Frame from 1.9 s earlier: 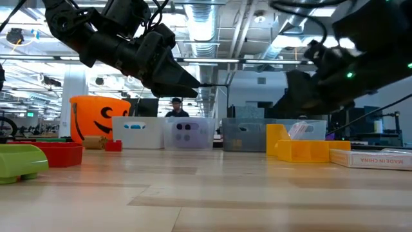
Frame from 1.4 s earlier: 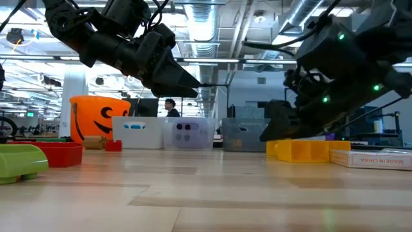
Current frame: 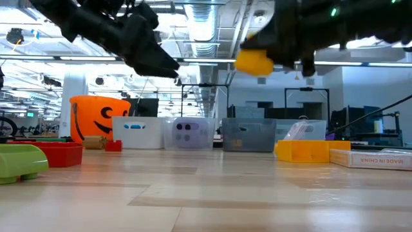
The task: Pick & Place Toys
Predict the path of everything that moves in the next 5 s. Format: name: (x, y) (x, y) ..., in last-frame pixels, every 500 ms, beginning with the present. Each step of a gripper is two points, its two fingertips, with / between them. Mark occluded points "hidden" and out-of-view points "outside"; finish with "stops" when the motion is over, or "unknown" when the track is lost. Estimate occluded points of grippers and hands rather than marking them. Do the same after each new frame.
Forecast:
small yellow toy block: (254, 63) (248, 29) (239, 2) (236, 1) (235, 3) (234, 5) (234, 6) (233, 7) (233, 8) (221, 53) (187, 84)
robot's left gripper: (178, 75)/(179, 68) (187, 28)/(177, 3) (187, 34)/(181, 13) (188, 22)/outside (210, 21)/outside (222, 22)/(222, 0) (222, 18)/outside (222, 16)/outside (223, 9)/outside (217, 49)/(217, 42) (179, 89)/(184, 91)
robot's right gripper: (242, 50)/(248, 58) (238, 4)/(240, 17) outside outside outside outside outside outside outside outside outside

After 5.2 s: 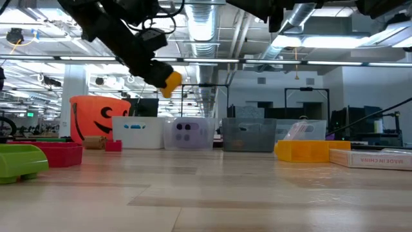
small yellow toy block: (170, 84) (138, 99) hidden hidden hidden hidden hidden hidden hidden hidden hidden
robot's left gripper: (160, 82)/(165, 85) (132, 86)/(140, 90) (165, 83)/(171, 79) (191, 60)/(184, 48) (228, 102)/(236, 95) (246, 122)/(263, 122) (249, 138)/(270, 138) (271, 156)/(298, 160) (280, 154)/(311, 150) (275, 153)/(308, 148) (264, 156)/(296, 155)
robot's right gripper: outside outside outside/(225, 6) outside/(227, 17) outside/(236, 14) outside/(240, 11) outside/(239, 18) stops

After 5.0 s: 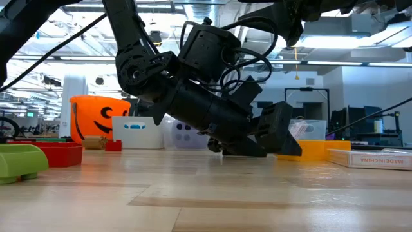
long yellow toy block: (300, 151) (299, 150) (298, 150) (298, 150) (302, 149) (305, 148) (288, 143) (237, 115) (173, 77) (142, 81) (143, 107)
rounded yellow toy block: (331, 151) (331, 151) (331, 151) (331, 151) (336, 151) (342, 151) stops
robot's left gripper: (264, 156)/(296, 155) (263, 154)/(295, 153) (269, 146)/(301, 141) (273, 149)/(304, 144) (281, 155)/(295, 153) (285, 157)/(285, 157) (270, 148)/(270, 148) (211, 118)/(211, 118) (155, 73)/(155, 73) (126, 81)/(126, 81) (131, 90)/(132, 90)
robot's right gripper: outside/(238, 21) (239, 5)/(239, 27) (237, 7)/(238, 28) (237, 5)/(238, 27) (237, 5)/(238, 27) (237, 6)/(238, 27) (237, 3)/(239, 26) outside/(239, 16) outside/(239, 4) outside/(239, 7) outside/(240, 9)

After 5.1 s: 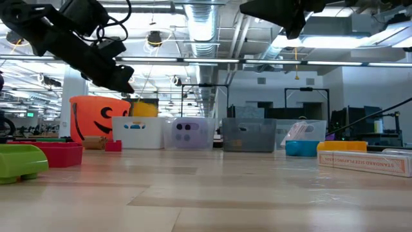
long yellow toy block: (144, 113) (145, 121) (146, 127) stops
rounded yellow toy block: (342, 151) (342, 151) (342, 151) (342, 151) (342, 151) (339, 151) (315, 121) (286, 82) (250, 52) (211, 26) (194, 18)
robot's left gripper: (132, 90)/(134, 91) (136, 84)/(144, 82) (160, 61)/(161, 53) (160, 58)/(162, 50) (160, 58)/(162, 51) (160, 58)/(162, 51) (160, 58)/(162, 51) (160, 58)/(162, 51) (162, 52)/(162, 44) (160, 30)/(153, 20) (173, 29)/(164, 11)
robot's right gripper: outside/(240, 9) outside/(242, 19) (282, 9)/(287, 21) (353, 43)/(344, 56) (353, 118)/(346, 112) (351, 150)/(344, 140) (331, 146)/(329, 141) (296, 94)/(296, 94) (256, 33)/(256, 33) (220, 22)/(220, 22) outside

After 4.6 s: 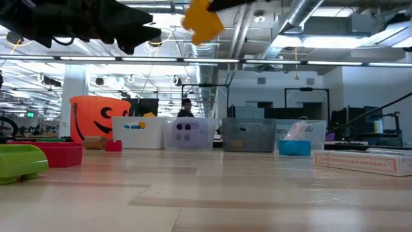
rounded yellow toy block: (203, 21) (192, 18) (181, 14) (175, 10) (173, 18) (158, 58) (141, 84) (134, 112) (133, 126) stops
robot's left gripper: (160, 31)/(152, 19) (174, 21)/(164, 2) (180, 13)/outside (185, 1)/outside (188, 15)/(185, 8) (174, 70)/(175, 69) (145, 76)/(150, 79) (139, 84)/(154, 84) (155, 86)/(167, 78) (166, 71)/(175, 58) (165, 75)/(174, 63)
robot's right gripper: (208, 13)/(208, 13) outside outside outside/(186, 1) outside/(190, 1) outside/(194, 0) (201, 0)/(204, 3) outside outside (316, 112)/(320, 115) (306, 130)/(315, 131)

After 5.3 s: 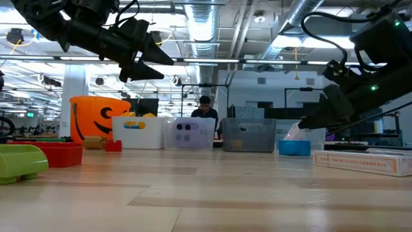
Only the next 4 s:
robot's right gripper: (299, 127)/(308, 128) (296, 131)/(307, 129) (295, 135)/(305, 133) (296, 139)/(305, 137) (298, 142)/(304, 138) (278, 110)/(286, 115) (284, 124)/(294, 128) (291, 135)/(300, 135) (296, 140)/(304, 135)

